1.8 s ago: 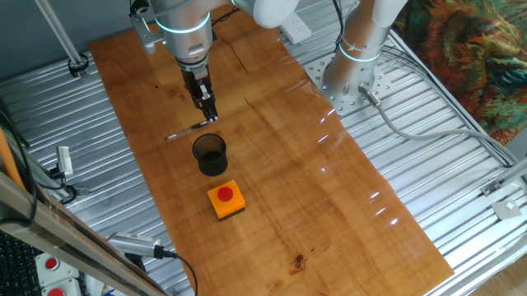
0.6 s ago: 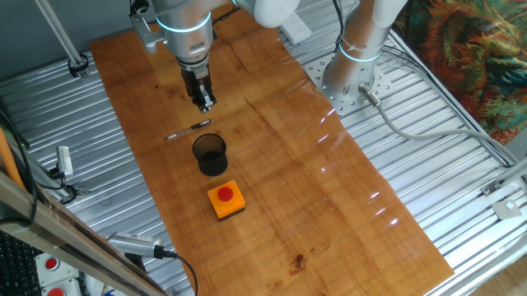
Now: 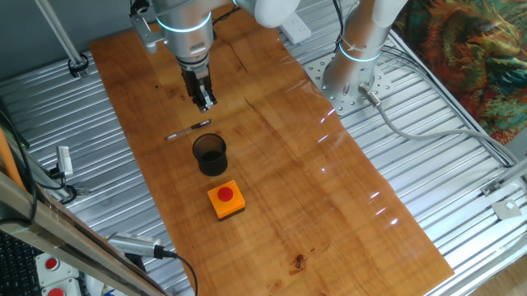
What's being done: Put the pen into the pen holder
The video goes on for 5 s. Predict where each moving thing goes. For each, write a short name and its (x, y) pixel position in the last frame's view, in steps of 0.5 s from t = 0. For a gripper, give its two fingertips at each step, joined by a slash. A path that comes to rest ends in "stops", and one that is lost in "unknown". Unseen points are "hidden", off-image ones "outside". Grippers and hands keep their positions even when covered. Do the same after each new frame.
gripper: (202, 110)/(202, 110) (203, 109)/(203, 109) (203, 109)/(203, 109) (199, 116)/(199, 116) (196, 126)/(196, 126) (199, 125)/(199, 125) (203, 122)/(203, 122) (203, 123)/(203, 123) (204, 123)/(203, 122) (208, 130)/(199, 119) (209, 131)/(200, 118)

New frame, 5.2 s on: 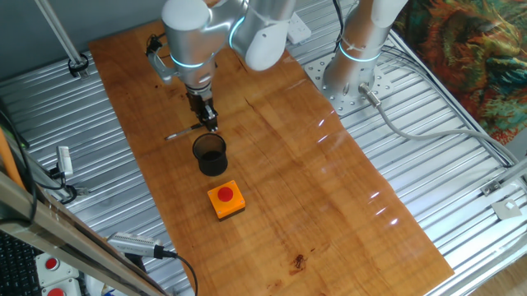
gripper: (209, 132)/(199, 119) (209, 131)/(199, 118) (208, 129)/(201, 120) (204, 126)/(203, 123) (203, 118)/(201, 116) (200, 113)/(199, 111) (199, 116)/(197, 113) (204, 116)/(202, 114) (209, 122)/(207, 119) (212, 124)/(211, 122) (215, 123)/(213, 120)

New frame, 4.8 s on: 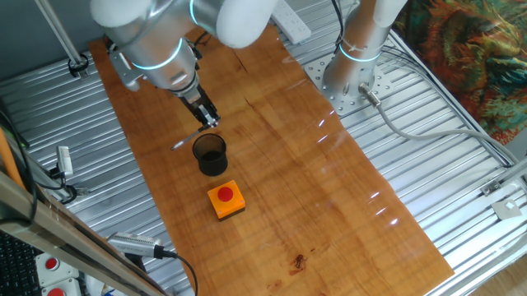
black and silver pen: (194, 135) (199, 138) (205, 137) (210, 137) (216, 135) (220, 134) (223, 134) (223, 136) (223, 137) stops
gripper: (214, 123)/(212, 120) (215, 127)/(213, 124) (224, 127)/(222, 125) (226, 126)/(224, 123) (231, 124)/(229, 121) (235, 122)/(233, 120) (236, 122)/(234, 119) (236, 122)/(235, 120) (235, 125)/(233, 122) stops

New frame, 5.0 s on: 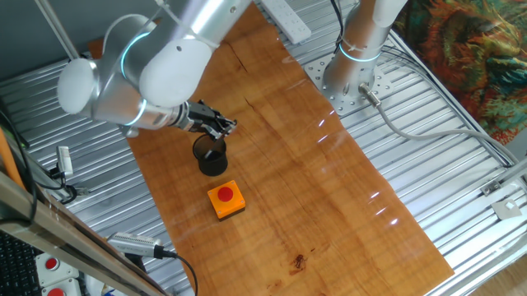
gripper: (232, 127)/(231, 125) (229, 128)/(227, 126) (231, 128)/(229, 126) (225, 131)/(223, 129) (225, 132)/(223, 129) (224, 132)/(222, 130) (223, 133)/(221, 131) (224, 133)/(222, 131) (225, 134)/(221, 130) (226, 131)/(222, 127) (224, 129)/(223, 128)

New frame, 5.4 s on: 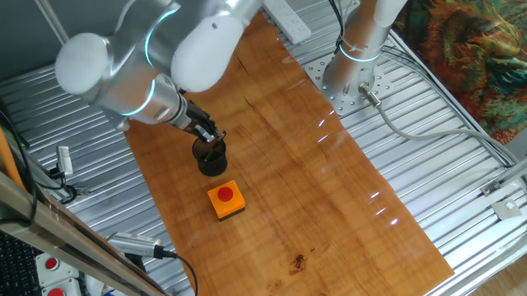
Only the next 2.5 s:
gripper: (216, 131)/(216, 131) (209, 133)/(209, 133) (197, 120)/(197, 120) (191, 114)/(191, 114) stops

